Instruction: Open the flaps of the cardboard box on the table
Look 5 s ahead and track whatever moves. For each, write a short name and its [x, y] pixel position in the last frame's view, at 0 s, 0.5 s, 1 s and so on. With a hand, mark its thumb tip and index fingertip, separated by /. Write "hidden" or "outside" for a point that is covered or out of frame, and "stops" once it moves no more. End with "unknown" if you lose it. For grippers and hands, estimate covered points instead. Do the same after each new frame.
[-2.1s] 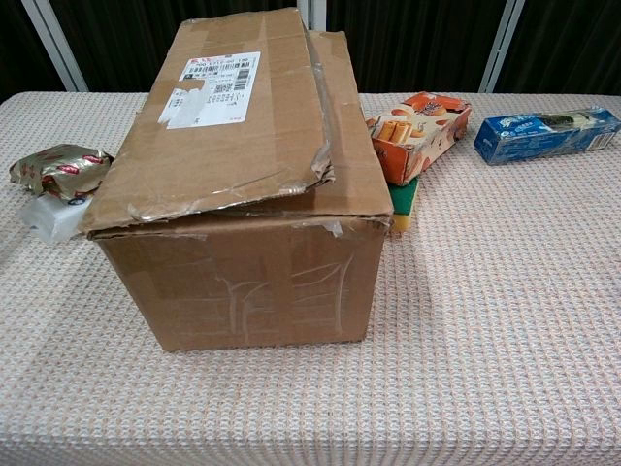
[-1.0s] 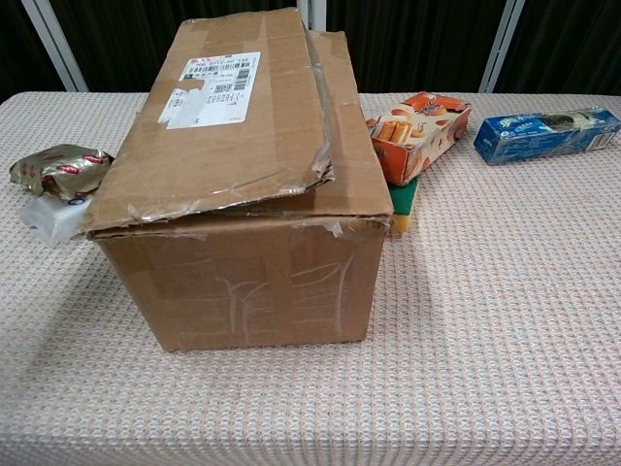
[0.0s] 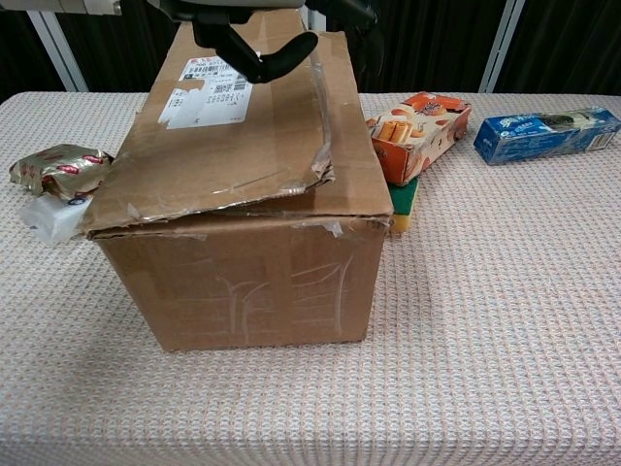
brown cardboard box: [246, 184] [246, 184] [244, 183] [238, 181] [229, 181] [223, 183] stops
left robot hand: [313, 39]/[357, 82] [301, 52]/[344, 99] [285, 48]/[323, 95] outside outside outside outside outside outside outside outside

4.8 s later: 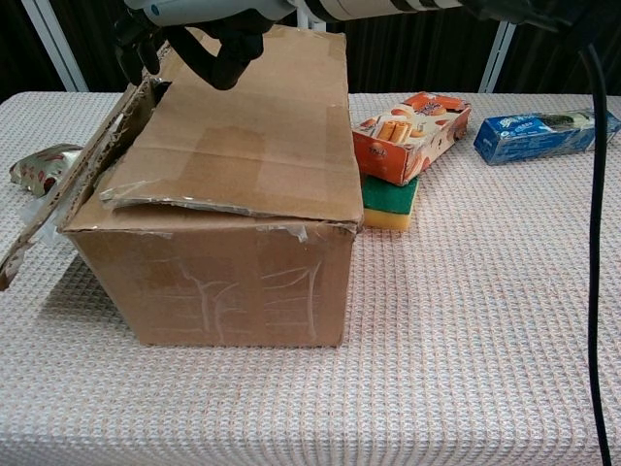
brown cardboard box: [222, 185] [222, 185] [234, 184] [253, 181] [246, 184] [249, 184] stops
right robot hand: [172, 31]/[135, 82] [162, 58]/[131, 104] [183, 38]/[166, 96] [215, 0]/[193, 48] outside outside outside outside [420, 17]/[345, 61] [348, 60]/[278, 83] [322, 66]/[256, 82]

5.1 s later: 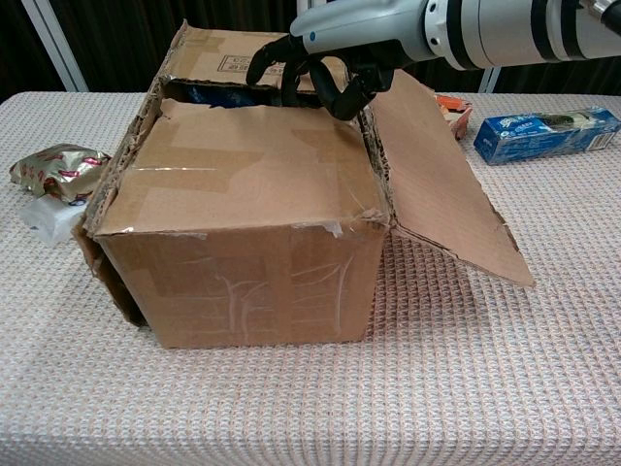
brown cardboard box: [252, 186] [251, 192] [250, 190] [249, 190] [252, 204] [252, 204] [252, 204] [252, 204] [251, 199] stops
left robot hand: outside outside outside outside outside outside [190, 65]/[180, 0] [239, 106]/[254, 10] outside outside outside
right robot hand: [316, 67]/[251, 82] [325, 3]/[244, 2] outside outside outside outside outside outside outside outside outside

